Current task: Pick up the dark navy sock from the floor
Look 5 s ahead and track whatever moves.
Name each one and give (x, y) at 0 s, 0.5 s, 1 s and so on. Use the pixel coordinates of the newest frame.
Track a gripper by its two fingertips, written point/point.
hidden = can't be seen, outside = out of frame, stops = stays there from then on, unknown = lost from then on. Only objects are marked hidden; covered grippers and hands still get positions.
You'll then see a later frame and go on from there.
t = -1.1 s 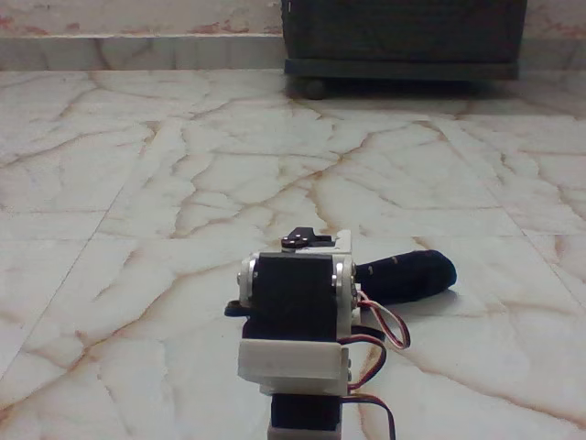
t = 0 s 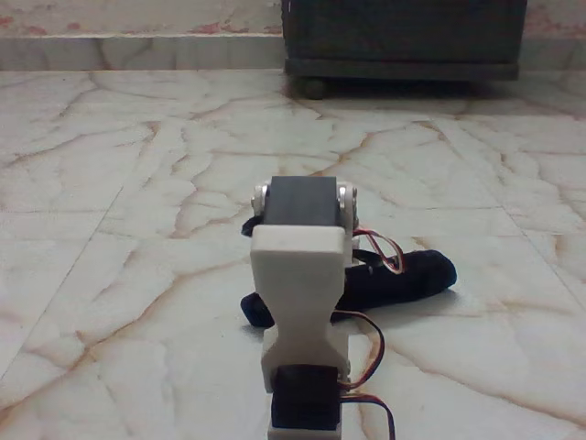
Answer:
dark navy sock: (350, 287) (350, 287) (350, 287) (349, 288) (349, 289) (350, 291) (351, 291) (355, 297) (360, 310) (364, 293) (369, 248)
gripper: (334, 242)/(334, 242) (337, 265)/(336, 265) (334, 288)/(334, 288) (309, 318)/(309, 311) (306, 346)/(306, 339) (309, 344)/(309, 343) (319, 324)/(319, 324) (330, 311)/(330, 311) (334, 322)/(333, 322) (340, 275)/(340, 274) (341, 226)/(340, 225)

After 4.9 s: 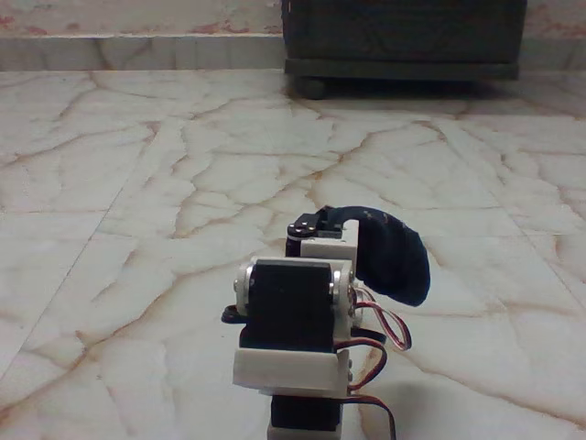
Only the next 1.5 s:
dark navy sock: (371, 247) (363, 249) (353, 249) (352, 248)
gripper: (342, 225)/(342, 225) (334, 228)/(334, 228) (323, 228)/(323, 228) (323, 228)/(323, 228)

